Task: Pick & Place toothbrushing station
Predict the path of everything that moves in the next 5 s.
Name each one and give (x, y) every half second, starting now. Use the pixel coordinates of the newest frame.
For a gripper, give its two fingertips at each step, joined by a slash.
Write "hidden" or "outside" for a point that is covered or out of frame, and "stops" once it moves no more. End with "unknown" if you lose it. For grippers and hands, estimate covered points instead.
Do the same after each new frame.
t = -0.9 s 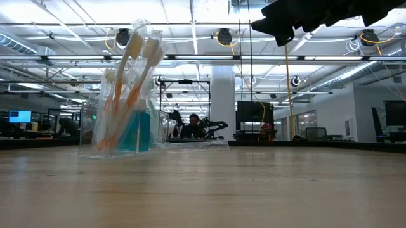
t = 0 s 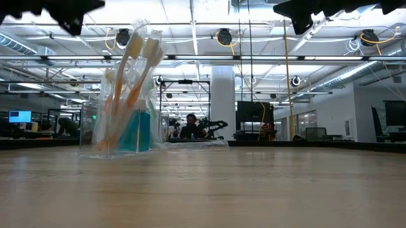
robot's left gripper: outside (90, 27)/(72, 8) (100, 51)/(88, 39) (105, 65)/(96, 54) stops
robot's right gripper: outside/(276, 9) outside/(288, 3) (310, 12)/(299, 25) (324, 35)/(313, 45) (321, 59)/(314, 65) (321, 73)/(314, 77) stops

